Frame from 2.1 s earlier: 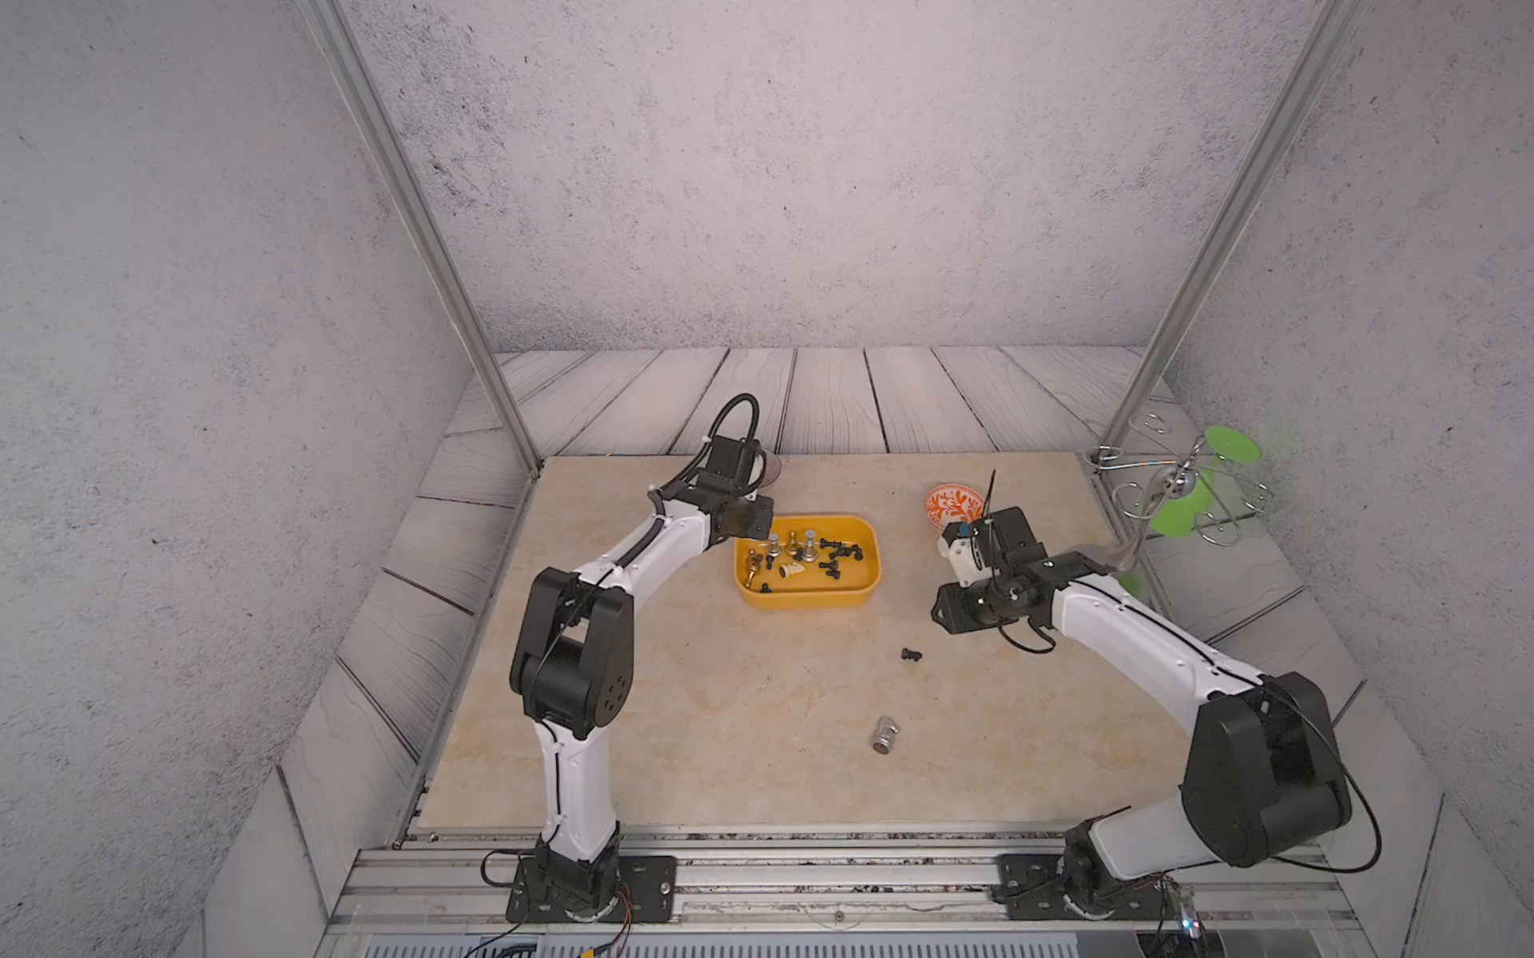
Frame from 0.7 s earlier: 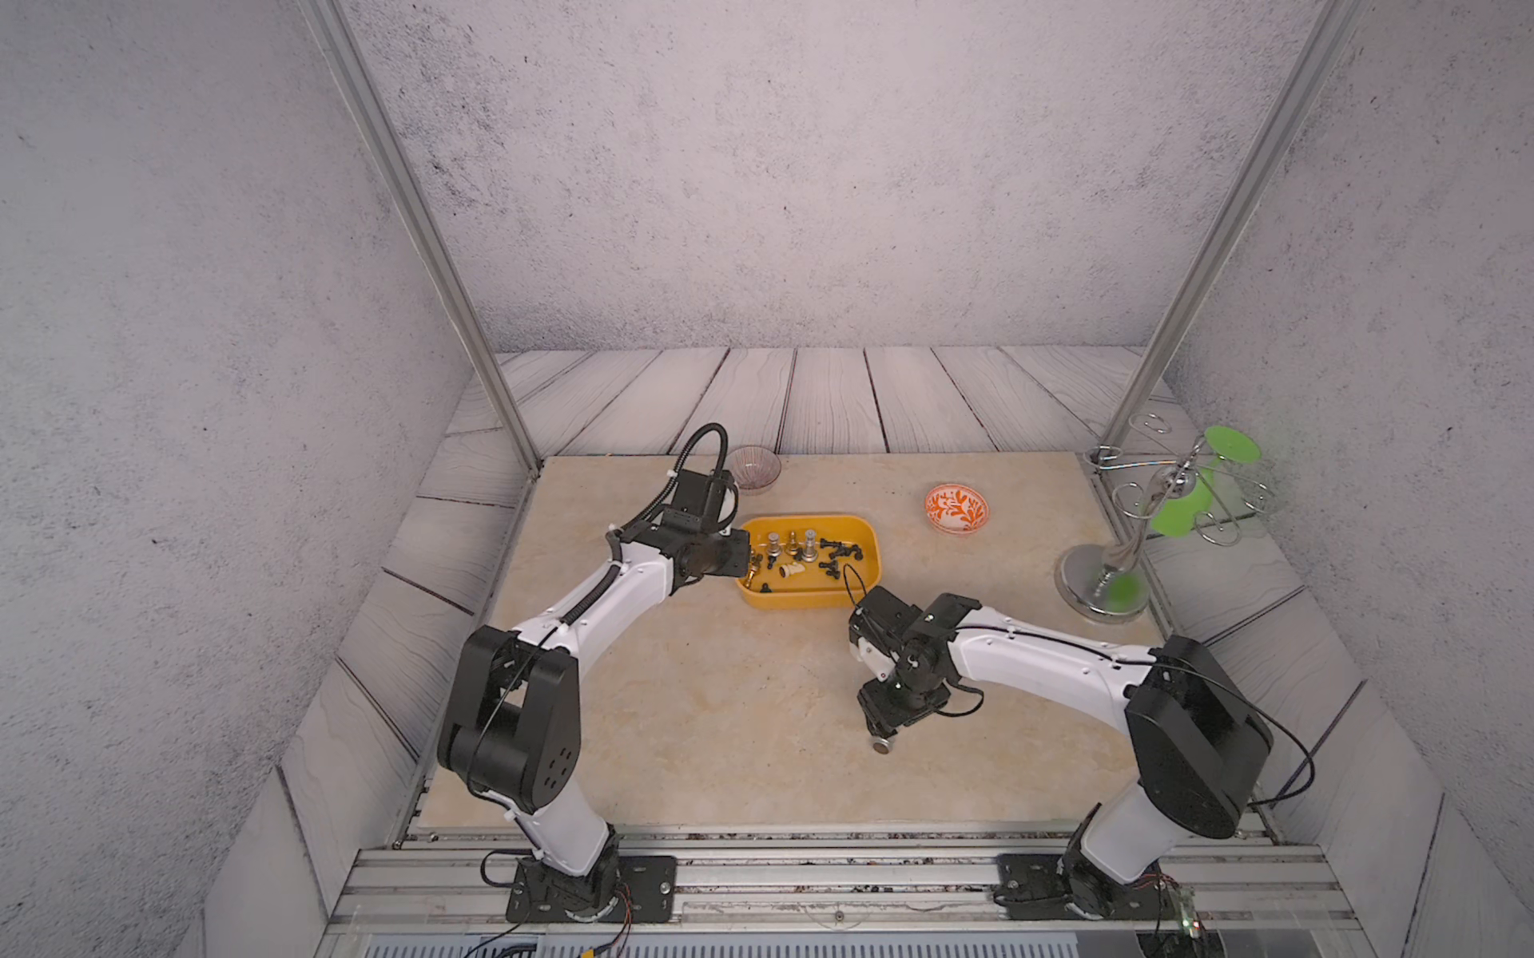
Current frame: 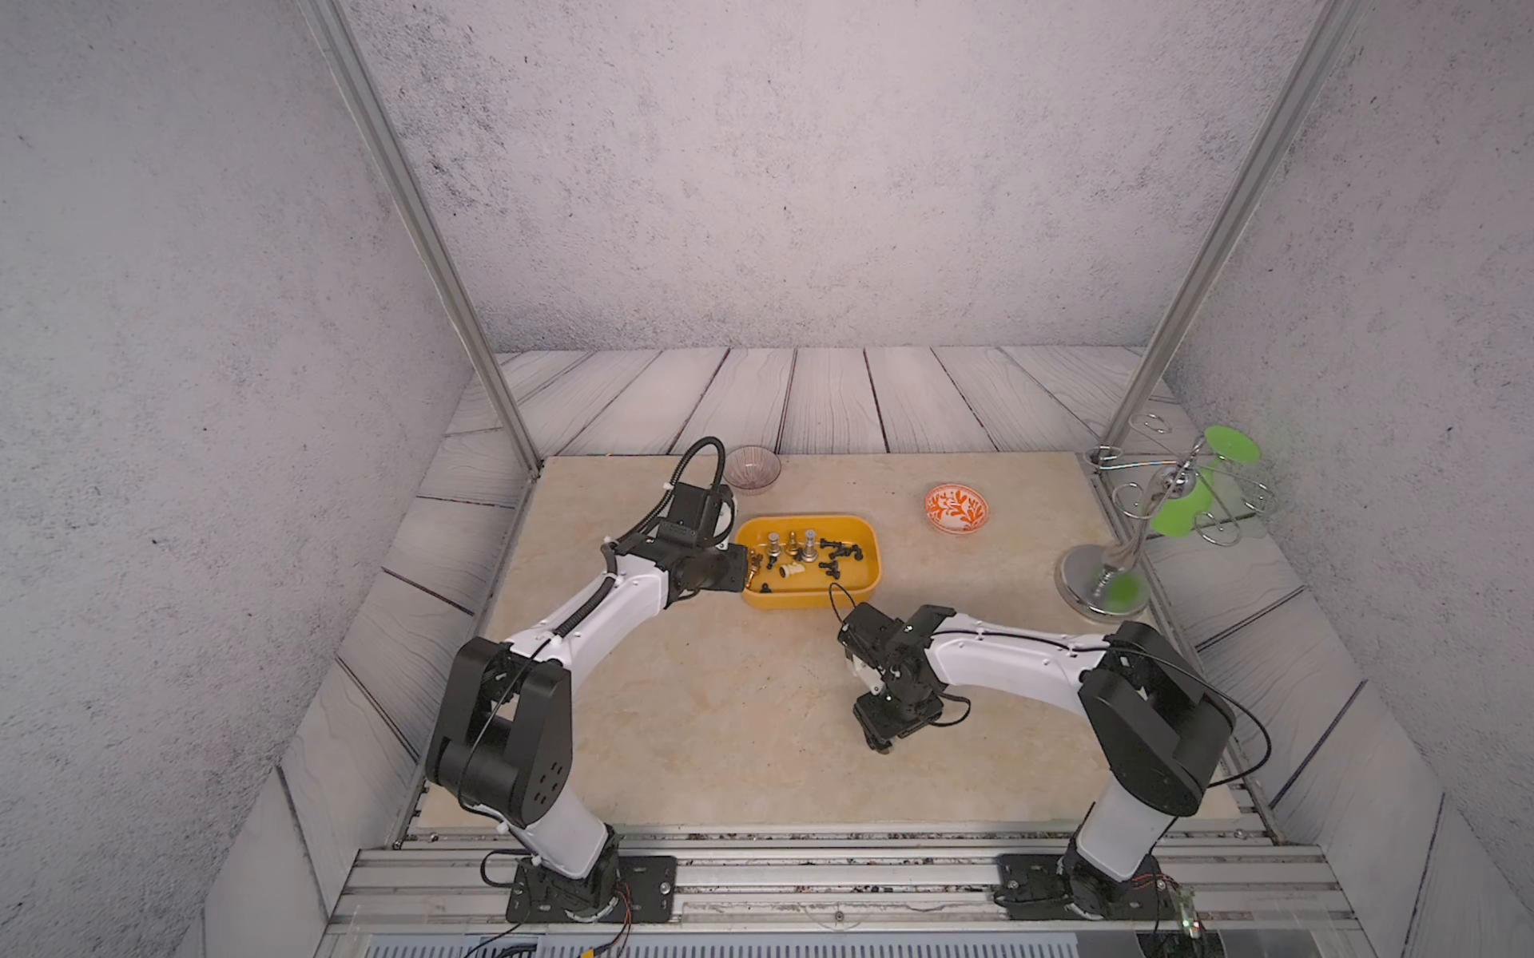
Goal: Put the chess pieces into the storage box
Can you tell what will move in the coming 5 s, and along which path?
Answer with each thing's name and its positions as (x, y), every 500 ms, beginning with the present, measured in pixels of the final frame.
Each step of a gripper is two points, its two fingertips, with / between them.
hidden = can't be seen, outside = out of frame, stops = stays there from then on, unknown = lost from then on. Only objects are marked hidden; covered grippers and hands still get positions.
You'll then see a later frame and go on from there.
robot's right gripper: (872, 745)/(904, 727) (880, 752)/(915, 737) (895, 743)/(929, 733) (897, 741)/(918, 735) (899, 737)/(917, 731) (892, 625)/(910, 621) (855, 552)/(871, 547) (847, 547)/(862, 542) (839, 557)/(853, 552) stops

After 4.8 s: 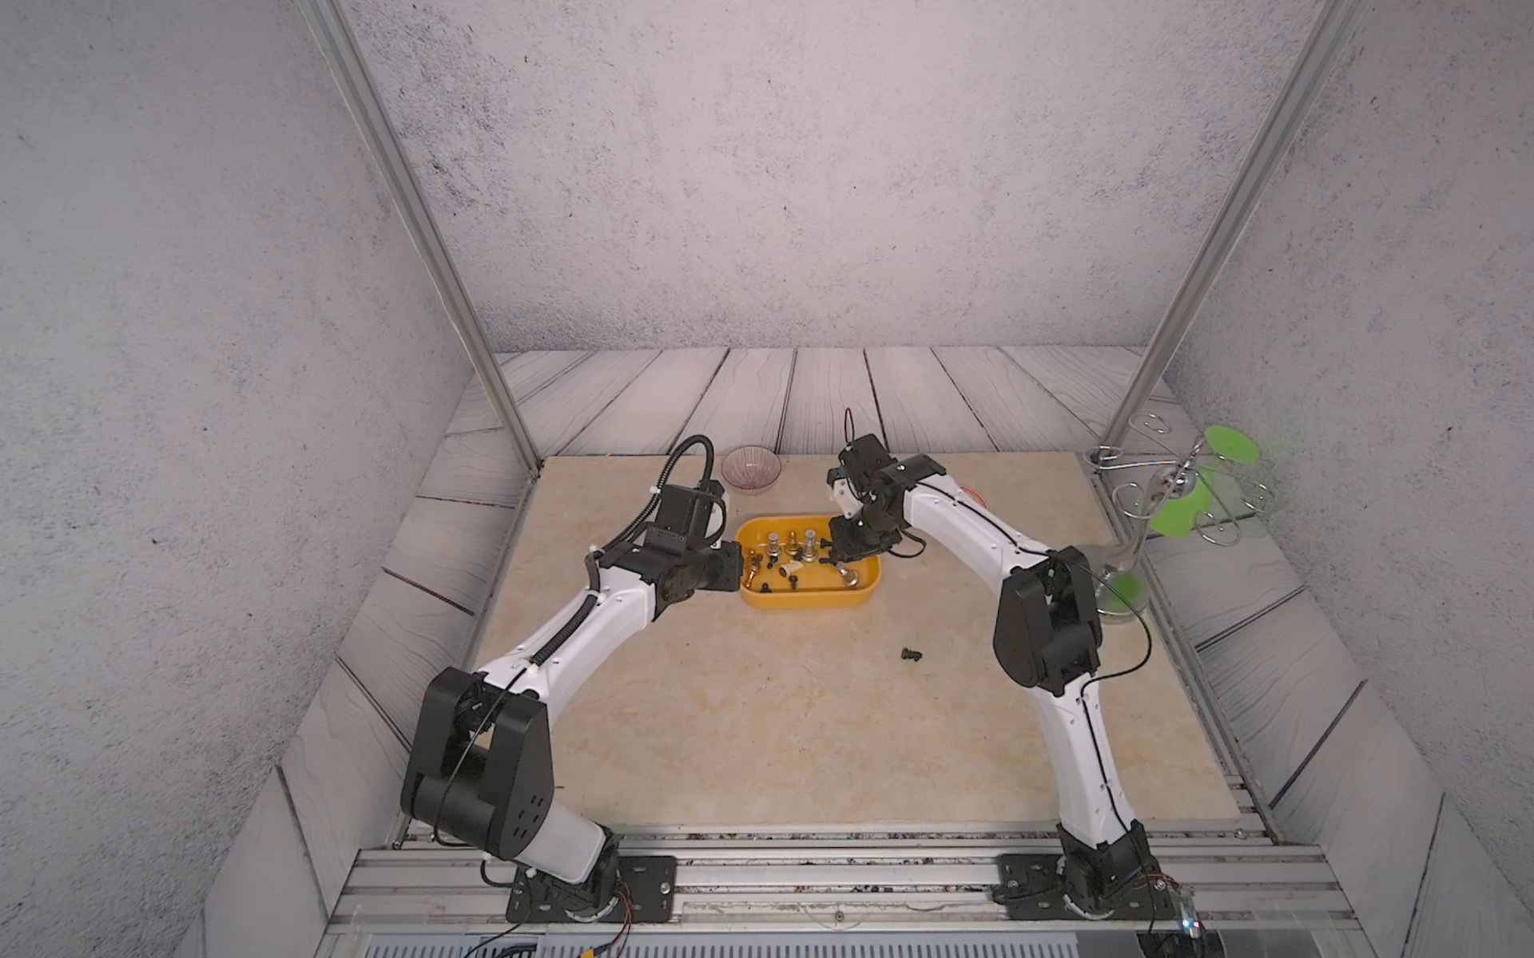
robot's left gripper: (721, 562)/(742, 563) (724, 565)/(745, 566) (773, 577)/(794, 585) (843, 603)/(858, 619) (891, 620)/(903, 640) (903, 642)/(912, 662) (908, 643)/(917, 662) (908, 649)/(913, 659) (886, 589)/(892, 598) (777, 531)/(786, 536) (774, 558)/(783, 562)
robot's right gripper: (835, 557)/(853, 552) (836, 558)/(855, 553) (903, 533)/(925, 532) (954, 596)/(978, 598) (975, 615)/(1000, 616) stops

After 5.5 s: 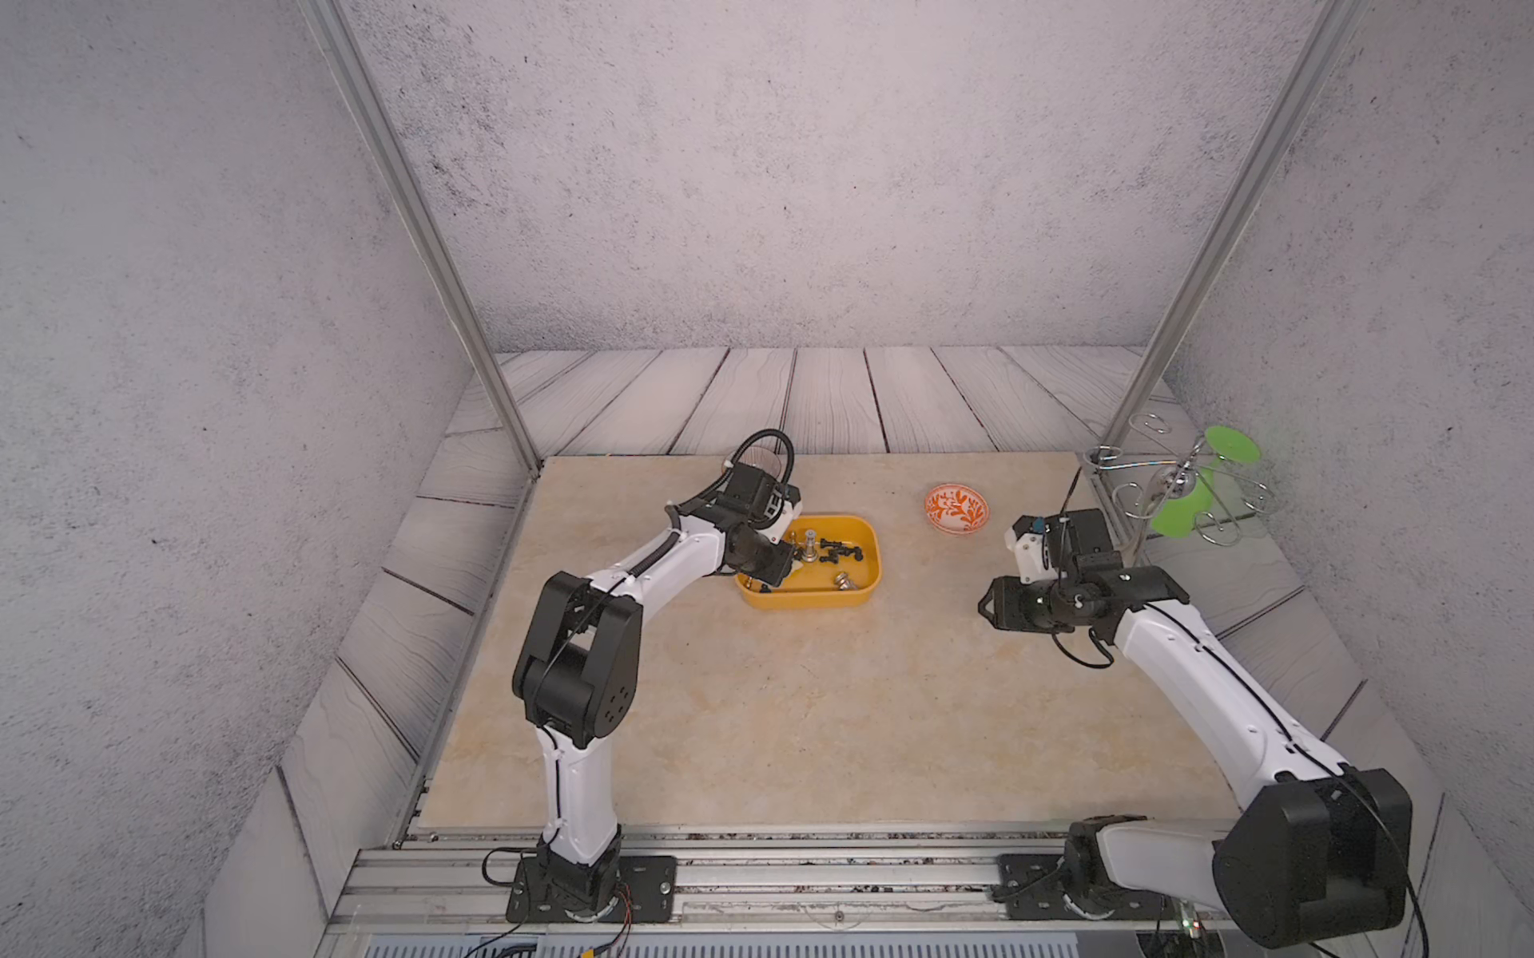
robot's left gripper: (774, 565)/(789, 571) (774, 565)/(789, 571) (756, 547)/(774, 552) (708, 543)/(729, 546) (675, 552)/(710, 553) (655, 553)/(716, 552) (608, 568)/(672, 562) (561, 591)/(624, 577) stops
robot's right gripper: (981, 608)/(1007, 610) (981, 608)/(1007, 610) (974, 615)/(999, 617) (963, 623)/(993, 625) (955, 623)/(994, 626) (949, 623)/(1002, 625) (960, 609)/(1017, 608) (977, 597)/(1035, 591) (1005, 576)/(1063, 579) stops

